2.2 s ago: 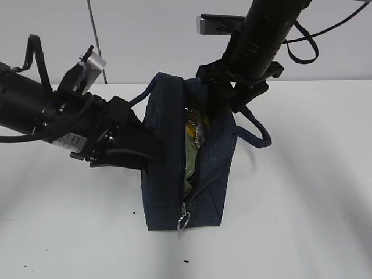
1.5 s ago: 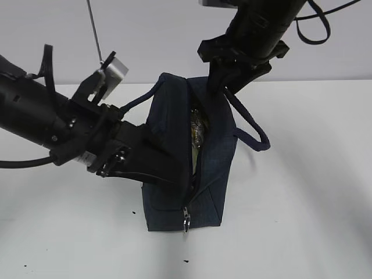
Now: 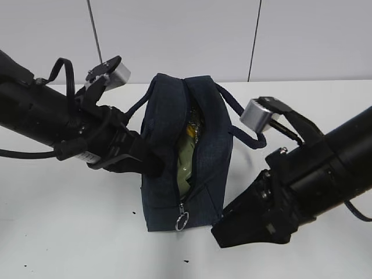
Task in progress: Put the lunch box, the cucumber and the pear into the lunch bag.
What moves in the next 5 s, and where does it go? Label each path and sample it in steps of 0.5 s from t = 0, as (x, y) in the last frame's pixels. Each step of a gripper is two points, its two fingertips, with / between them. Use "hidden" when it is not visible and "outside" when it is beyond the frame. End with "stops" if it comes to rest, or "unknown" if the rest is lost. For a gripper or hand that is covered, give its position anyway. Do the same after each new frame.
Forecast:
robot's right gripper: (216, 238)/(225, 223) (210, 233)/(220, 220) (206, 232)/(211, 211) (194, 239)/(197, 217) (193, 243)/(196, 222) (184, 242)/(190, 224) (176, 240)/(181, 222) (178, 238)/(183, 224) (177, 229)/(180, 220) (178, 226)/(179, 221) (179, 228)/(179, 228)

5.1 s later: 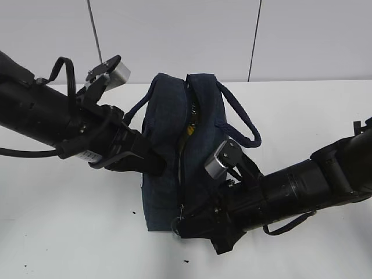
dark blue lunch bag: (185, 151) (184, 151) (184, 150) (182, 153) (180, 156) (180, 157) (180, 157) stops
robot's left gripper: (165, 168)/(165, 168) (159, 169)/(172, 170) (157, 177)/(171, 180) (155, 182)/(168, 186) (154, 184)/(167, 189) (151, 190)/(163, 196) (150, 191)/(162, 196) (151, 190)/(156, 193) (151, 189)/(153, 190) stops
robot's right gripper: (179, 231)/(180, 230) (176, 240)/(176, 240) (180, 224)/(180, 224) (180, 210)/(180, 210) (172, 185)/(172, 185) (169, 169)/(169, 168) (165, 145)/(165, 145) (165, 132)/(166, 132) (168, 114)/(168, 114) (172, 108)/(172, 108) (165, 98)/(165, 98)

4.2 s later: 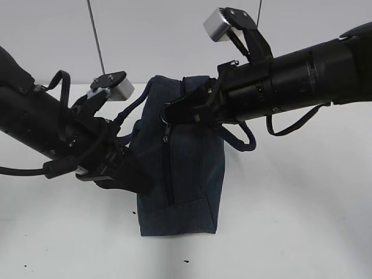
robot's left gripper: (152, 189)/(152, 189) (152, 188)/(153, 188) (147, 187)/(155, 191) (145, 185)/(156, 192) (149, 199)/(154, 202) (151, 202)/(151, 202) (149, 203)/(149, 203) (147, 197)/(157, 201) (140, 161)/(153, 162) (147, 142)/(158, 140) (152, 141)/(152, 141)
robot's right gripper: (170, 112)/(170, 112) (169, 100)/(169, 100) (165, 99)/(166, 99) (168, 100)/(168, 100) (173, 99)/(173, 98) (175, 100)/(176, 100) (176, 98)/(176, 98) (173, 112)/(173, 112) (171, 119)/(171, 118) (174, 114)/(175, 114) (175, 103)/(175, 103)

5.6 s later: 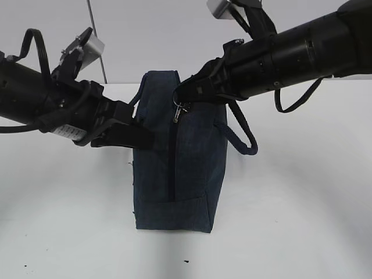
dark blue lunch bag: (181, 151) (181, 151) (181, 152) (181, 154) (181, 158) (182, 160) (182, 161) (180, 161) (179, 161) (178, 160) (180, 158)
robot's left gripper: (153, 142)/(153, 142) (153, 143)/(153, 143) (152, 153)/(152, 153) (152, 157)/(152, 157) (151, 162)/(154, 162) (144, 172)/(154, 171) (126, 102)/(141, 97) (141, 73)/(158, 67) (150, 93)/(164, 89) (158, 98)/(159, 98) (161, 93)/(162, 93)
robot's right gripper: (179, 95)/(179, 94) (197, 77)/(197, 77) (189, 52)/(189, 52) (190, 60)/(190, 60) (188, 62)/(188, 62) (187, 63)/(187, 63) (186, 63)/(187, 63) (186, 63)/(186, 63) (186, 63)/(186, 63) (186, 63)/(187, 63) (191, 61)/(191, 61)

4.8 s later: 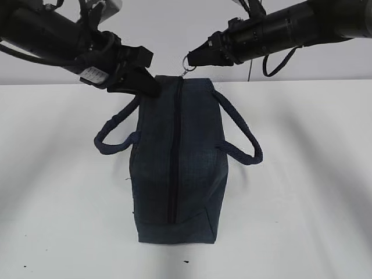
dark blue lunch bag: (178, 158) (182, 158) (182, 152) (180, 149) (178, 150) stops
robot's left gripper: (160, 93)/(161, 93) (168, 93)/(169, 93) (170, 79)/(171, 79) (169, 77)/(170, 77) (161, 76)/(175, 71) (142, 65)/(159, 64) (93, 39)/(114, 43) outside/(26, 44) outside outside outside
robot's right gripper: (190, 60)/(191, 60) (191, 75)/(191, 75) (197, 83)/(197, 83) (199, 82)/(199, 82) (211, 67)/(221, 63) (240, 55)/(253, 51) (275, 72)/(291, 69) (318, 17)/(338, 15) outside outside outside

